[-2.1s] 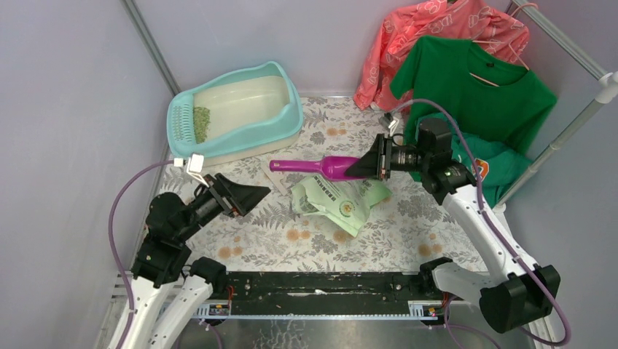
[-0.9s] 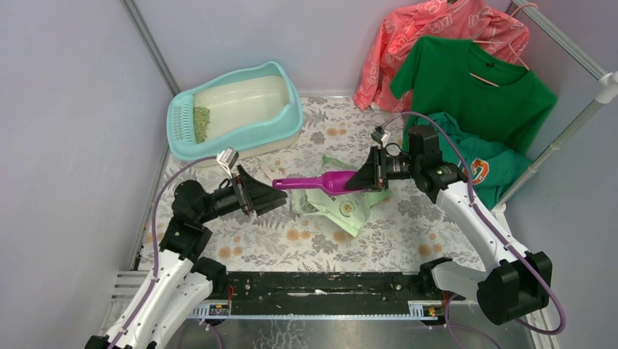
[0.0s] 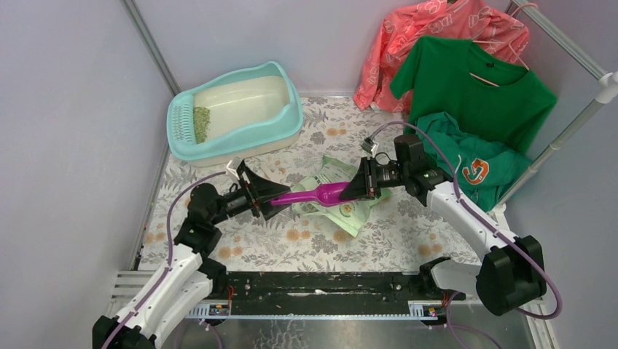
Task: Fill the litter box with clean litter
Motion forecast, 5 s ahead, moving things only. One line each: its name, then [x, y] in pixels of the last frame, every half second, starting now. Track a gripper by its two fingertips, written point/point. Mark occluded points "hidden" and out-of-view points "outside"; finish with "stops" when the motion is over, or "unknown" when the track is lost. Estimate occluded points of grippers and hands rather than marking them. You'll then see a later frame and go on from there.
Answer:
magenta plastic scoop: [313, 196] [313, 197] [315, 198] [293, 198] [273, 208] [272, 218] [281, 211] [294, 206] [308, 204] [323, 199] [339, 193]
light green litter bag: [340, 196] [340, 196] [340, 196] [340, 196] [340, 196] [340, 196] [340, 196] [340, 196] [341, 196] [345, 194] [357, 188]
robot's left gripper: [293, 201]/[291, 189] [295, 198]/[295, 195] [295, 200]/[294, 196] [277, 205]/[277, 201] [252, 219]/[252, 215] [256, 225]/[258, 220] [264, 214]/[266, 209] [286, 211]/[289, 207] [290, 203]/[293, 198] [308, 196]/[311, 192] [330, 190]/[333, 186]
robot's right gripper: [339, 197]/[340, 198] [336, 198]/[337, 198] [333, 192]/[338, 196] [343, 185]/[355, 187] [358, 180]/[374, 183] [363, 180]/[379, 182] [365, 181]/[381, 183] [371, 179]/[388, 183] [376, 179]/[398, 186] [386, 165]/[407, 174] [395, 163]/[416, 173]

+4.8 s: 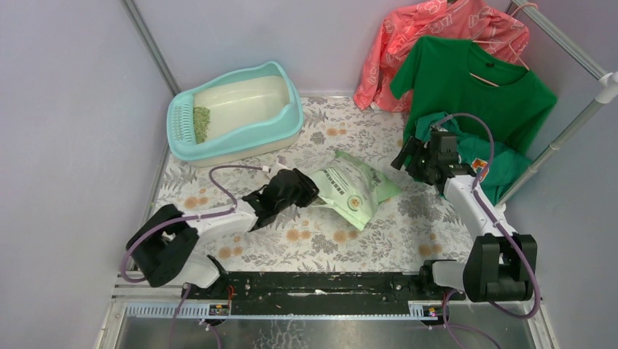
magenta plastic scoop: [333, 193] [349, 194] [346, 199] [327, 202] [319, 202] [315, 195] [312, 183] [287, 155] [265, 99] [259, 95] [237, 95]
light green litter bag: [351, 189] [369, 187] stops
robot's left gripper: [323, 191]/[326, 187] [343, 189]/[345, 186] [334, 200]/[336, 198] [310, 208]/[311, 206] [305, 207]/[306, 204] [303, 199]/[302, 197] [292, 194]/[290, 192] [272, 163]/[271, 159] [246, 103]/[246, 100] [240, 97]/[244, 94] [231, 105]/[236, 103]
robot's right gripper: [393, 163]/[414, 173] [393, 169]/[414, 180] [392, 170]/[412, 180] [392, 167]/[412, 177] [390, 167]/[411, 177] [391, 169]/[411, 179] [391, 166]/[412, 176] [390, 166]/[410, 175] [388, 167]/[408, 177] [386, 173]/[405, 182] [384, 176]/[403, 185]

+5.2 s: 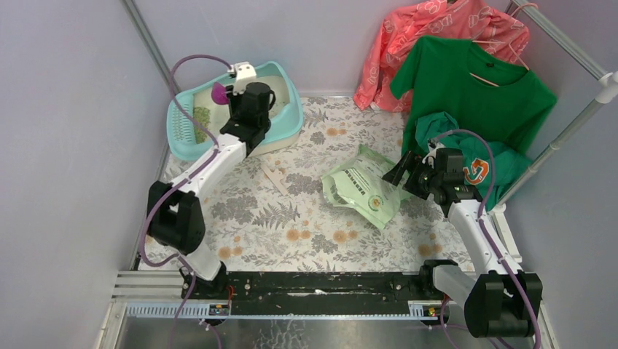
magenta plastic scoop: [225, 95] [257, 147] [289, 198] [302, 205] [310, 202] [323, 197] [343, 196] hidden hidden hidden hidden
robot's left gripper: [228, 103]/[234, 101] [247, 108]/[254, 107] [275, 201]/[279, 200] [283, 218]/[286, 215] [293, 205]/[296, 202] [309, 200]/[312, 197] [329, 193]/[333, 190] [346, 190]/[349, 187] [352, 192]/[355, 190] [360, 196]/[361, 194] [344, 206]/[345, 204]
robot's right gripper: [384, 177]/[403, 186] [387, 174]/[407, 183] [392, 172]/[413, 181] [393, 174]/[414, 184] [395, 167]/[416, 178] stops

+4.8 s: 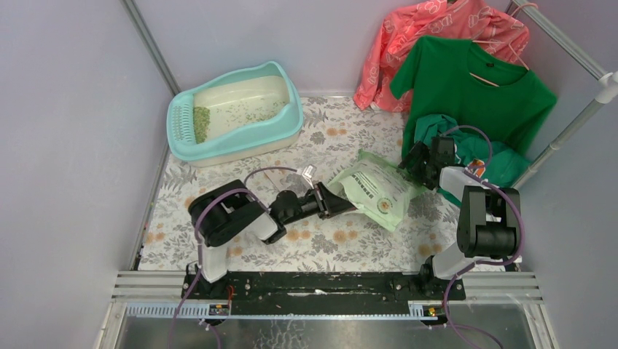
magenta plastic scoop: hidden [343, 205] [324, 204] [316, 196] [313, 193] [309, 191] [302, 197] [290, 192] [271, 140] [254, 106] [249, 90]
robot's left gripper: [352, 203]/[354, 202] [327, 206]/[328, 205] [308, 212]/[309, 210] [302, 201]/[301, 199] [303, 203]/[302, 201] [286, 200]/[286, 198] [282, 207]/[282, 205] [273, 202]/[272, 199] [256, 152]/[254, 149] [214, 105]/[214, 101] [237, 98]/[241, 94]

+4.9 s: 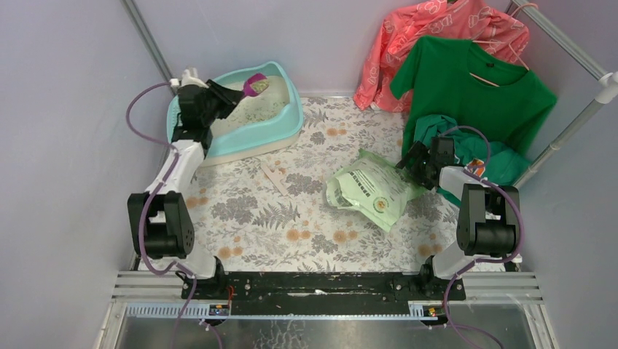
magenta plastic scoop: [249, 90] hidden hidden [280, 162] [292, 201] [298, 201] [315, 195] [329, 190] [345, 195] [358, 199] [359, 203]
robot's left gripper: [234, 94]/[237, 91] [213, 109]/[218, 105] [225, 102]/[232, 99] [268, 184]/[271, 182] [273, 206]/[275, 203] [281, 204]/[283, 200] [303, 199]/[306, 196] [321, 183]/[324, 180] [338, 192]/[342, 190] [355, 196]/[358, 194] [352, 202]/[354, 200]

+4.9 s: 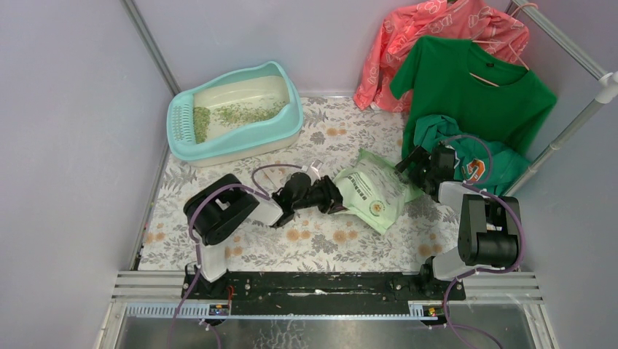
magenta plastic scoop: [359, 202] [359, 204] [338, 205] [316, 195] [314, 184] [301, 179] [281, 127] [260, 99] [240, 100] [231, 106] hidden
robot's left gripper: [352, 202]/[355, 199] [345, 204]/[346, 201] [322, 207]/[323, 205] [302, 202]/[303, 200] [295, 192]/[294, 190] [282, 190]/[281, 188] [261, 144]/[260, 142] [246, 111]/[247, 108] [235, 102]/[240, 99] [227, 115]/[233, 114] [243, 109]/[249, 107]

